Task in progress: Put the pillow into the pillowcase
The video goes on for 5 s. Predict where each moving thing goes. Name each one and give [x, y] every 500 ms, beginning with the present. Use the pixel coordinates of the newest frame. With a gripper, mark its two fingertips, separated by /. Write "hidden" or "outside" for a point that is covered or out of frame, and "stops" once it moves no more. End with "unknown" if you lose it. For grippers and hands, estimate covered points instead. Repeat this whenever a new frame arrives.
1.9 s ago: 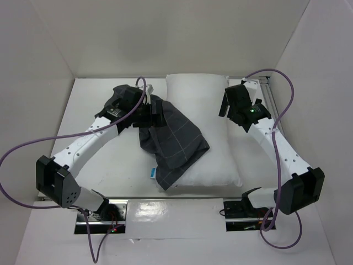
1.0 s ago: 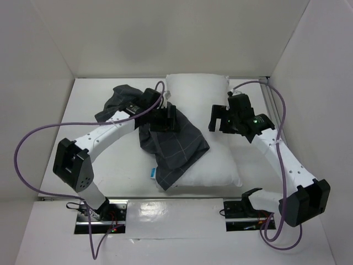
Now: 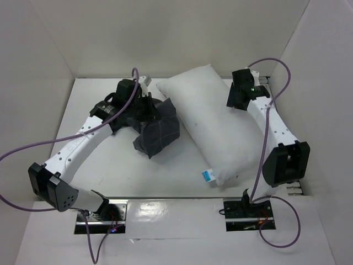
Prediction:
dark checked pillowcase: [142, 119] [149, 121] [149, 121] [149, 121] [149, 121] [152, 119] [153, 118] [153, 118] [153, 122] [155, 124] [152, 120]
robot's left gripper: [160, 116]/[160, 116] [144, 122]/[161, 119] [158, 166]/[171, 165] [167, 169]/[181, 169] [180, 161]/[180, 161] [183, 119]/[183, 119] [182, 114]/[182, 114] [182, 113]/[182, 113] [179, 118]/[179, 118] [183, 121]/[183, 121] [166, 105]/[166, 105]
robot's right gripper: [233, 106]/[249, 109] [209, 121]/[228, 123] [207, 127]/[226, 129] [209, 126]/[228, 128] [212, 127]/[232, 129] [209, 125]/[228, 127] [192, 134]/[202, 136] [165, 146]/[170, 146] [182, 138]/[182, 138] [200, 146]/[200, 146] [207, 144]/[207, 144]

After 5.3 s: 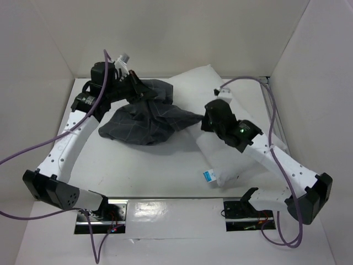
dark checked pillowcase: [148, 116] [135, 82] [138, 119] [138, 146] [133, 152] [133, 149] [133, 137] [130, 124] [128, 121] [126, 117] [126, 116]
robot's left gripper: [156, 93]/[156, 93] [85, 63]/[85, 63] [110, 59]/[110, 59] [99, 101]/[103, 96] [132, 134]/[148, 128] [146, 160]/[149, 160] [142, 118]/[142, 118] [128, 121]/[143, 115] [148, 156]/[161, 157] [148, 131]/[148, 131] [144, 124]/[144, 124]
robot's right gripper: [204, 120]/[204, 120] [246, 42]/[246, 42] [226, 24]/[226, 24] [161, 79]/[170, 78] [183, 101]/[202, 100] [205, 132]/[225, 132] [209, 130]/[228, 132] [206, 134]/[226, 135] [205, 137]/[224, 138] [195, 127]/[215, 125] [226, 124]/[226, 124]

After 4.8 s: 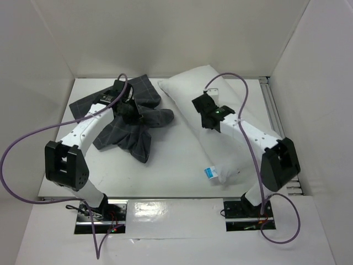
white pillow: [219, 123] [226, 126] [233, 129] stops
dark checked pillowcase: [125, 115] [127, 118] [129, 121] [128, 119] [120, 108] [119, 112] [119, 111] [126, 117] [134, 123] [138, 126] [138, 125]
robot's left gripper: [144, 123]/[144, 123] [146, 133]/[153, 131] [125, 166]/[140, 159] [132, 166]/[132, 166] [103, 94]/[103, 94] [100, 100]/[100, 100] [100, 99]/[100, 99] [90, 93]/[90, 93] [115, 150]/[120, 146] [140, 140]/[153, 140] [161, 133]/[176, 136]
robot's right gripper: [212, 122]/[212, 122] [223, 130]/[238, 130] [176, 139]/[194, 134] [174, 144]/[192, 139] [164, 134]/[180, 131] [145, 144]/[161, 140] [139, 148]/[155, 144] [164, 123]/[164, 123] [190, 104]/[190, 104] [192, 110]/[192, 110] [199, 108]/[199, 108]

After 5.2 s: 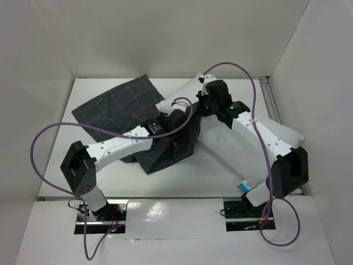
white pillow: [233, 129] [233, 129] [233, 129] [233, 129] [233, 129] [233, 129] [234, 123] [223, 132] [217, 148] [221, 150] [224, 143]
dark checked pillowcase: [138, 125] [139, 125] [140, 125] [140, 126] [139, 125] [139, 125] [139, 125] [136, 123] [132, 119] [132, 117] [131, 116]
robot's left gripper: [166, 131]/[181, 135] [164, 116]/[164, 116] [155, 115]/[155, 115] [150, 117]/[150, 117] [143, 112]/[143, 112] [146, 105]/[146, 105] [151, 108]/[151, 108] [154, 100]/[154, 100] [140, 82]/[140, 82] [144, 100]/[144, 100] [153, 114]/[153, 114]
robot's right gripper: [199, 108]/[199, 108] [198, 109]/[198, 109] [193, 118]/[193, 118] [187, 125]/[187, 125] [188, 125]/[206, 119] [199, 103]/[219, 102] [216, 101]/[216, 101] [225, 105]/[225, 105] [209, 134]/[209, 134] [210, 141]/[210, 141] [219, 122]/[219, 122]

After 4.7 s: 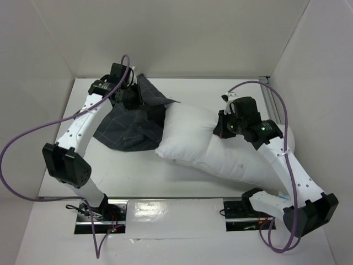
white pillow: [224, 146] [225, 141] [225, 137] [226, 134] [227, 141] [227, 141] [227, 142] [227, 143] [227, 143] [227, 141] [225, 138]
dark checked pillowcase: [132, 116] [130, 116] [127, 116] [125, 116] [126, 121] [126, 121] [130, 119] [131, 118] [131, 118] [131, 117] [127, 115]
robot's left gripper: [146, 108]/[146, 108] [159, 120]/[159, 120] [157, 128]/[157, 128] [159, 130]/[159, 130] [151, 127]/[164, 127] [160, 121]/[161, 121] [181, 102]/[181, 102] [172, 102]/[188, 103] [144, 146]/[160, 145] [147, 166]/[163, 164] [156, 157]/[162, 156]
robot's right gripper: [215, 131]/[215, 131] [220, 118]/[220, 118] [215, 120]/[215, 120] [210, 119]/[210, 119] [203, 136]/[203, 136] [202, 136]/[202, 136] [201, 142]/[201, 142] [203, 140]/[203, 140] [204, 136]/[204, 136] [203, 132]/[203, 132] [202, 131]/[202, 131]

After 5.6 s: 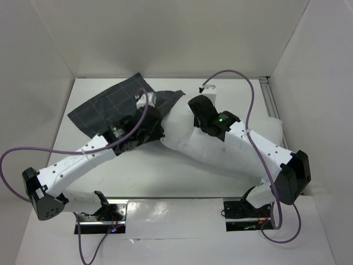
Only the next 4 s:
white pillow: [223, 134] [217, 130] [212, 119] [210, 133] [210, 133] [210, 133] [213, 135] [218, 142] [219, 143]
dark checked pillowcase: [124, 112] [122, 114] [122, 108] [118, 128] [119, 131] [120, 132] [123, 129] [126, 130] [127, 123]
robot's left gripper: [163, 130]/[163, 130] [158, 145]/[158, 145] [162, 128]/[162, 128] [147, 138]/[159, 138] [144, 113]/[159, 112] [150, 105]/[150, 105] [163, 96]/[163, 96] [172, 93]/[172, 93] [182, 101]/[182, 101]
robot's right gripper: [200, 118]/[200, 118] [194, 116]/[194, 116] [194, 106]/[194, 106] [186, 130]/[186, 130] [185, 132]/[185, 132] [185, 134]/[185, 134] [188, 136]/[188, 136] [191, 139]/[191, 139] [187, 133]/[187, 133]

